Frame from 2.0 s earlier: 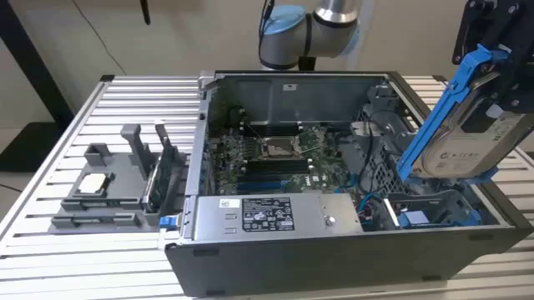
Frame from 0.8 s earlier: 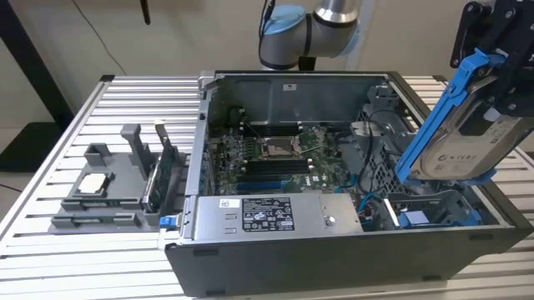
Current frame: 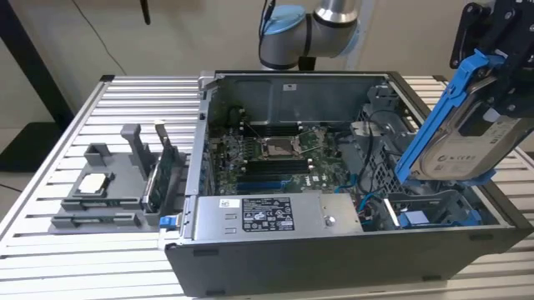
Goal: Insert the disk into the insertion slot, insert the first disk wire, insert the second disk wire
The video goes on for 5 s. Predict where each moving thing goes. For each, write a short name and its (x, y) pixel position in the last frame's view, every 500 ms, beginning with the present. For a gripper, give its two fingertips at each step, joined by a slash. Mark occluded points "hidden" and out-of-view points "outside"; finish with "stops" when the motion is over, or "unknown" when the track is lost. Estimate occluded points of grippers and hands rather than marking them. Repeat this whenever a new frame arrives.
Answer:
hard disk in blue caddy: (475, 124) (474, 126) (473, 128) (472, 130) (471, 131) (471, 133) (470, 134) (469, 135) (469, 137) stops
gripper: (455, 118)/(468, 132) (454, 120)/(467, 134) (452, 122)/(465, 136) (451, 124)/(464, 138) (450, 126)/(462, 140) (449, 127)/(461, 141) (449, 127)/(461, 141) (448, 128)/(461, 142) (447, 130)/(459, 144) stops

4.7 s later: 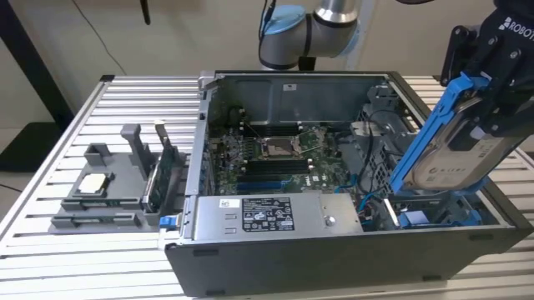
hard disk in blue caddy: (467, 139) (467, 140) (466, 141) (465, 143) (463, 147) (463, 152) (463, 155) (461, 158) (459, 162) (457, 165) (454, 169)
gripper: (445, 133)/(457, 147) (445, 133)/(457, 147) (445, 134)/(457, 148) (444, 135)/(455, 149) (442, 139)/(454, 153) (444, 143)/(456, 158) (446, 146)/(457, 161) (443, 148)/(454, 162) (443, 151)/(453, 165) (442, 154)/(452, 168) (440, 157)/(450, 171)

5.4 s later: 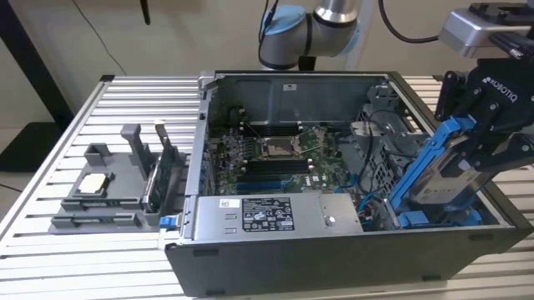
hard disk in blue caddy: (451, 172) (448, 176) (445, 180) (442, 184) (441, 185) (436, 192) (412, 224) (402, 237) stops
gripper: (438, 160)/(448, 173) (435, 164)/(445, 178) (432, 168)/(442, 182) (429, 172)/(438, 185) (429, 172)/(438, 186) (429, 172)/(438, 186) (428, 166)/(442, 189) (432, 160)/(447, 183) (431, 157)/(446, 179) stops

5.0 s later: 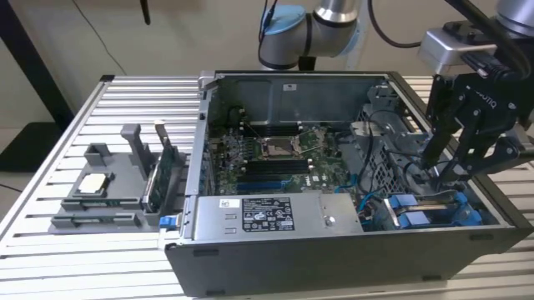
gripper: (431, 156)/(446, 177) (432, 155)/(447, 176) (432, 153)/(448, 174) (433, 152)/(448, 173) (428, 151)/(443, 173) (421, 152)/(436, 174) (423, 157)/(432, 169) stops

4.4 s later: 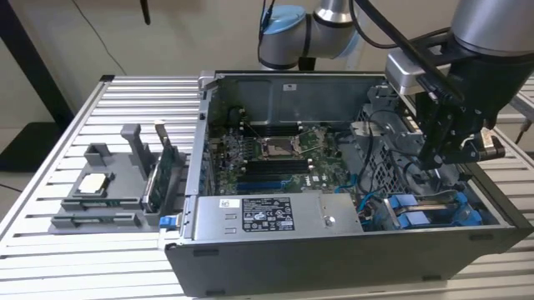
gripper: (426, 158)/(432, 167) (427, 160)/(431, 165) (427, 160)/(430, 166) (427, 161)/(430, 166) (426, 162)/(430, 167) (426, 163)/(430, 169) (426, 165)/(430, 170) (427, 167)/(430, 172) (428, 169)/(431, 175) stops

